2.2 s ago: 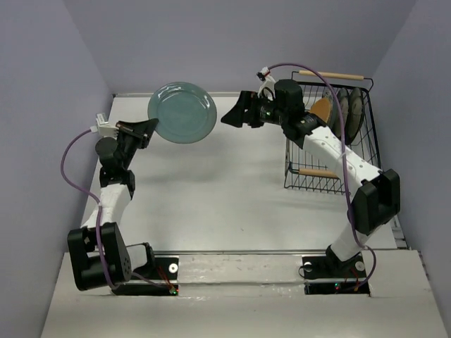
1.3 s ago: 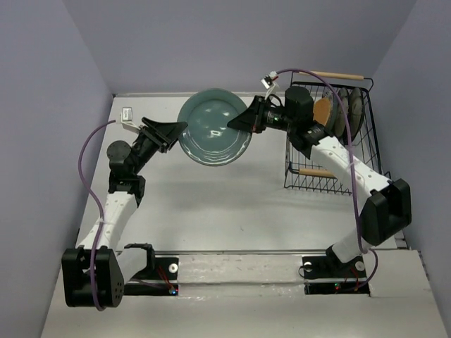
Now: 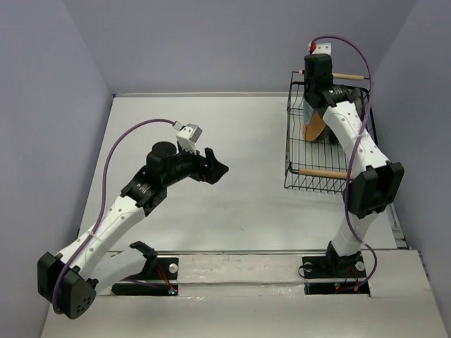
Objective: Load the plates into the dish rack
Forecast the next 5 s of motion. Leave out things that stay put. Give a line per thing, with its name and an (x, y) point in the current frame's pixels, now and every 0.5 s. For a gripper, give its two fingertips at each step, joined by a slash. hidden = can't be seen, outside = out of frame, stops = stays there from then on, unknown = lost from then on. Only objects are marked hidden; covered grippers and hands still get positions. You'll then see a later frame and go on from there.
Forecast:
teal plate: (310, 103) (305, 108) (302, 116) (301, 117) (301, 117) (302, 117) (301, 117) (300, 113) (299, 110) stops
black wire dish rack: (333, 136) (333, 136) (333, 136) (333, 136) (333, 136) (333, 136) (332, 135) (328, 132) (326, 130) stops
orange plate: (316, 120) (316, 120) (315, 120) (314, 120) (314, 120) (315, 120) (314, 120) (312, 117) (310, 115) stops
robot's right gripper: (318, 89)/(321, 88) (313, 92)/(316, 92) (310, 105)/(312, 104) (308, 107)/(310, 107) (304, 103)/(313, 104) (299, 97)/(317, 98) (307, 98)/(309, 98) (308, 93)/(310, 93) (307, 87)/(309, 87) (304, 80)/(310, 79) (302, 82)/(313, 81)

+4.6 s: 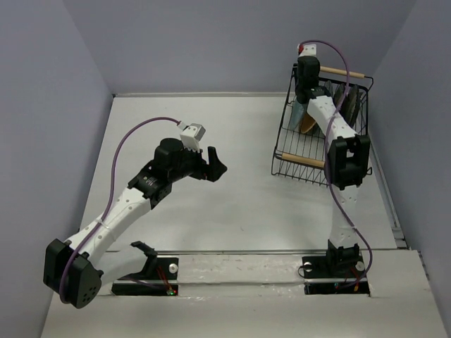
teal plate: (298, 108) (298, 108) (299, 106) (299, 106) (298, 107) (298, 107) (292, 113) (294, 115) (295, 118) (297, 122) (299, 123)
black wire dish rack: (324, 128) (324, 128) (324, 128) (324, 128) (324, 128) (323, 128) (317, 134) (319, 138) (321, 139) (324, 144) (326, 146)
orange plate: (309, 113) (309, 113) (309, 113) (309, 113) (309, 113) (309, 113) (304, 118) (307, 123) (307, 125) (310, 128) (311, 130)
blue-gray plate: (324, 108) (324, 108) (324, 108) (324, 108) (324, 108) (323, 108) (317, 114) (317, 119) (318, 120) (321, 125) (322, 127)
gray patterned plate: (336, 110) (336, 110) (336, 110) (336, 110) (336, 110) (335, 110) (328, 117) (328, 122) (329, 123) (332, 126) (334, 128)
dark-rimmed olive plate: (350, 112) (350, 112) (350, 112) (350, 112) (350, 112) (349, 112) (343, 118) (342, 122) (343, 123) (345, 127) (346, 130)
robot's left gripper: (207, 162)/(226, 168) (207, 161)/(226, 167) (210, 163)/(229, 168) (246, 121)/(264, 121) (263, 124)/(282, 124) (281, 130)/(281, 130) (275, 137)/(276, 137) (278, 147)/(280, 147) (280, 149)/(282, 149) (281, 155)/(287, 156) (275, 144)/(296, 149)
robot's right gripper: (303, 82)/(311, 81) (301, 82)/(312, 81) (299, 76)/(304, 75) (302, 76)/(302, 76) (302, 76)/(303, 76) (302, 76)/(303, 76) (301, 80)/(301, 80) (299, 84)/(299, 84) (299, 85)/(302, 84) (299, 86)/(308, 86) (289, 87)/(309, 87)

